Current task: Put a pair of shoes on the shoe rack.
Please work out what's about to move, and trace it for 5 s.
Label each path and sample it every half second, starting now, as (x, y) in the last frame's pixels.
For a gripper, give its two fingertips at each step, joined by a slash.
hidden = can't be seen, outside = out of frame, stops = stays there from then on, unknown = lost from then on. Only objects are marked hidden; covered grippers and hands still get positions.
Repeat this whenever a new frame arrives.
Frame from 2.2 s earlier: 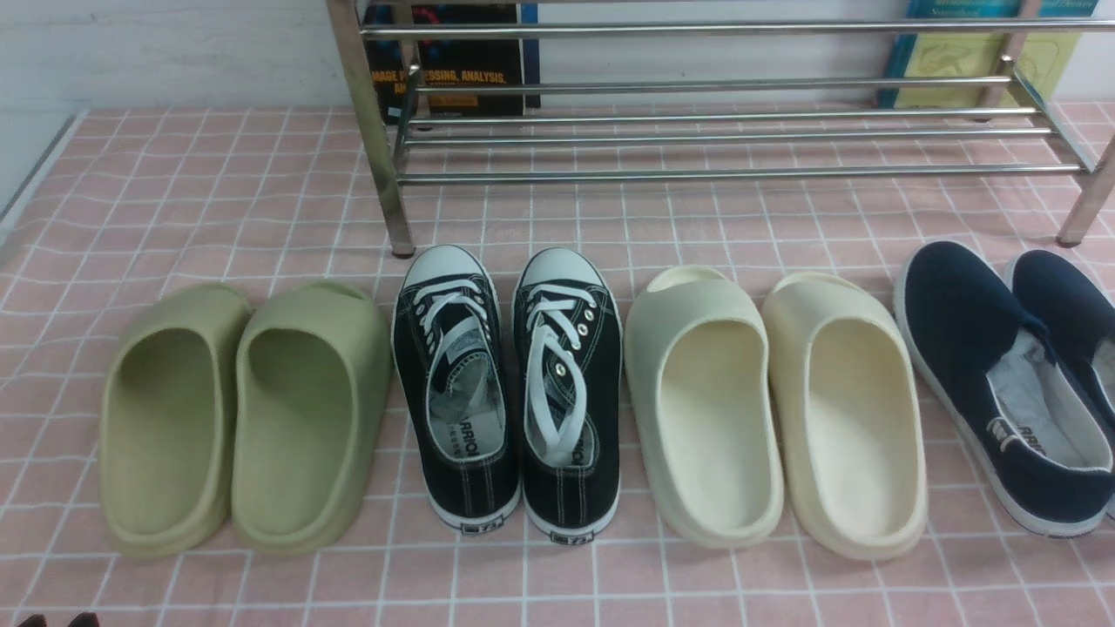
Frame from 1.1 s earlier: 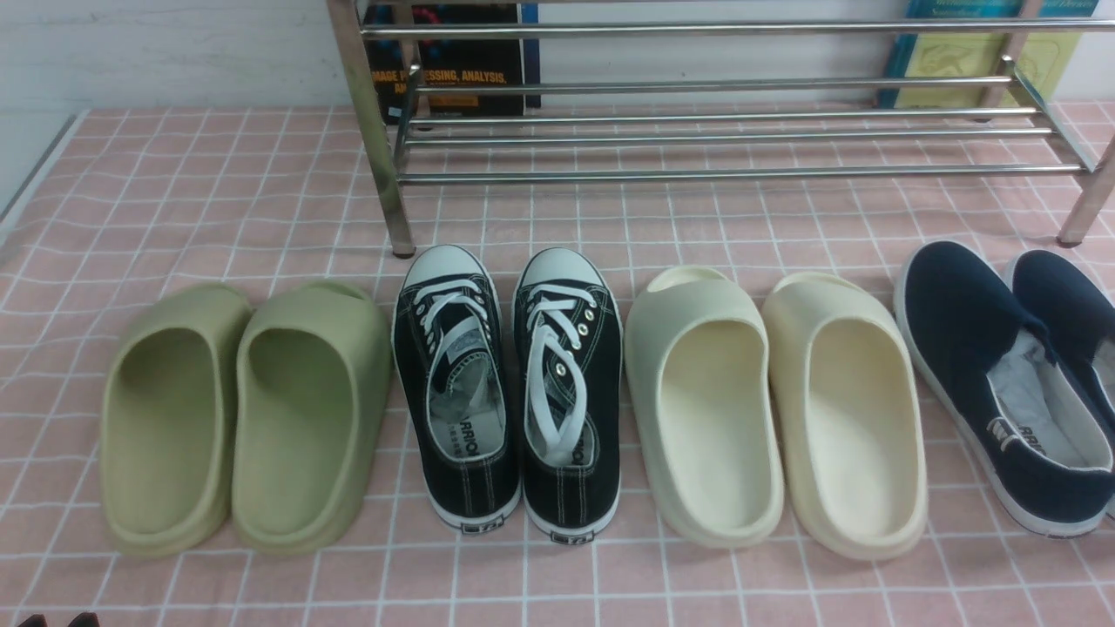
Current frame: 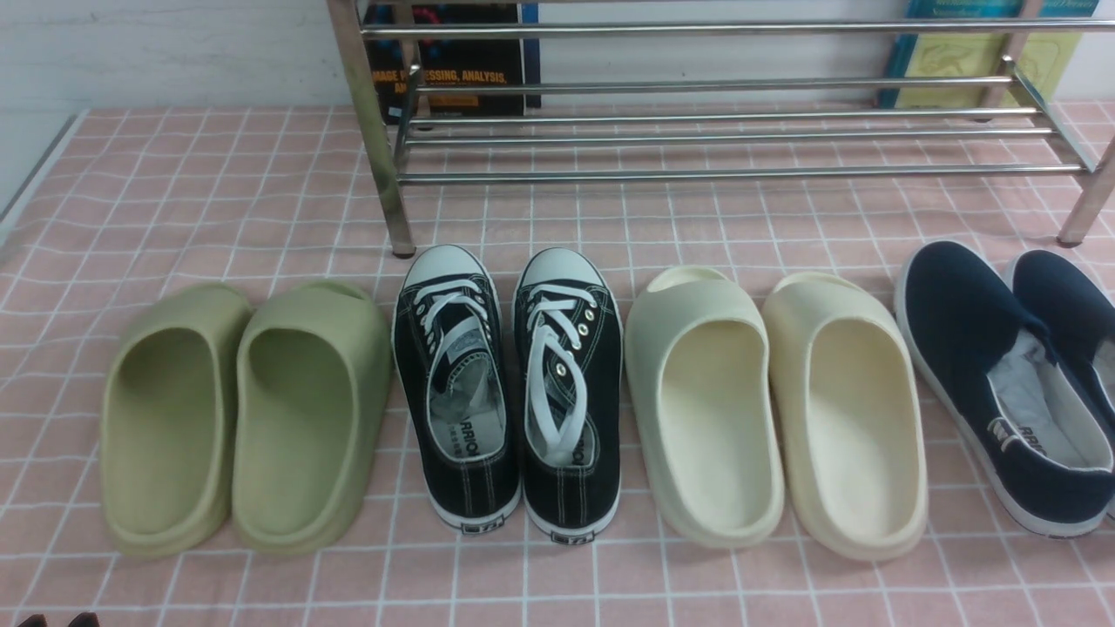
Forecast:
navy slip-on shoe: (1005, 385) (1005, 385) (1005, 385) (1005, 385) (1005, 385) (1005, 385) (1004, 385) (1006, 381) (1009, 344) (998, 260) (970, 181)
robot's right gripper: outside outside outside (1111, 294)/outside (1002, 384)/(1070, 362) (981, 434)/(1016, 424) (967, 452)/(1000, 444) (981, 435)/(987, 434) (1008, 375)/(1015, 373) (1015, 324)/(1022, 322) (944, 217)/(951, 215)

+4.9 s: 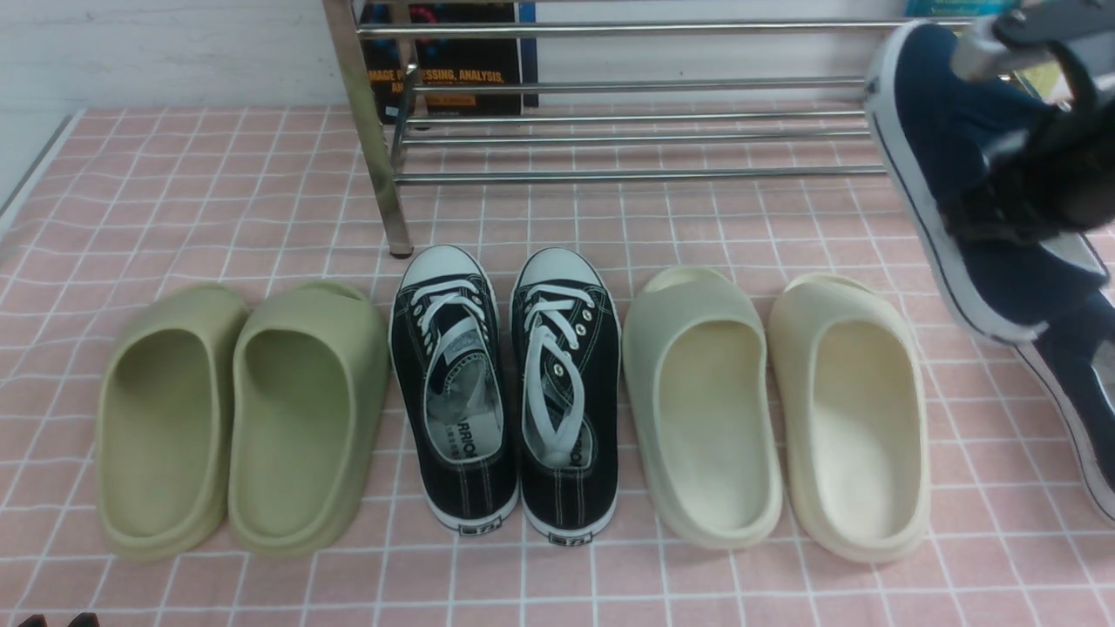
navy slip-on shoe: (983, 181) (922, 181) (922, 186) (950, 150) (978, 113) (994, 102) (963, 193) (908, 158) (853, 124) (838, 118) (836, 118)
robot's right gripper: (966, 218)/(973, 216) (881, 250)/(886, 248) (872, 266)/(877, 264) (878, 258)/(884, 256) (949, 152)/(955, 150) (1008, 129)/(1015, 126) (947, 210)/(954, 207) (850, 150)/(855, 147) (828, 129)/(832, 127) (817, 120)/(859, 103) (1002, 106)/(1037, 100)

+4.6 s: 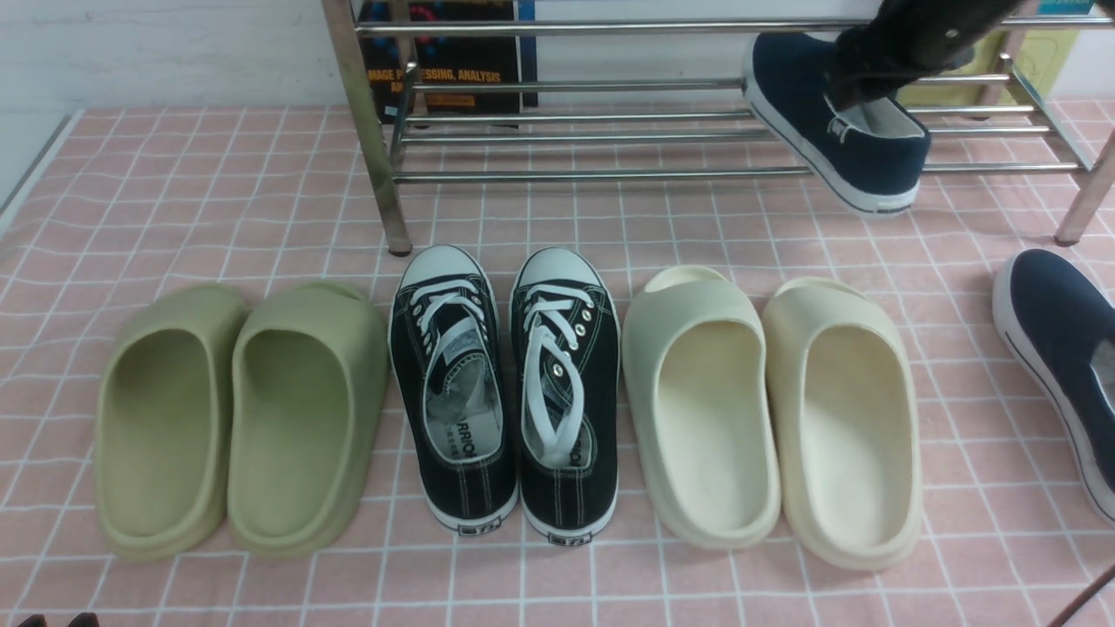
navy slip-on shoe: (1077, 371) (1077, 371) (1077, 371) (1077, 371) (1077, 371) (1074, 342) (1060, 229) (978, 120) (941, 107) (923, 113) (925, 116)
robot's right gripper: (834, 100)/(884, 81) (1011, 176)/(1020, 175) (898, 204)/(899, 204) (1019, 169)/(1036, 164) (1091, 395)/outside (1086, 454)/(1112, 452) (1072, 309)/(1076, 309) (961, 175)/(965, 174) (906, 159)/(909, 158) (892, 143)/(932, 138) outside

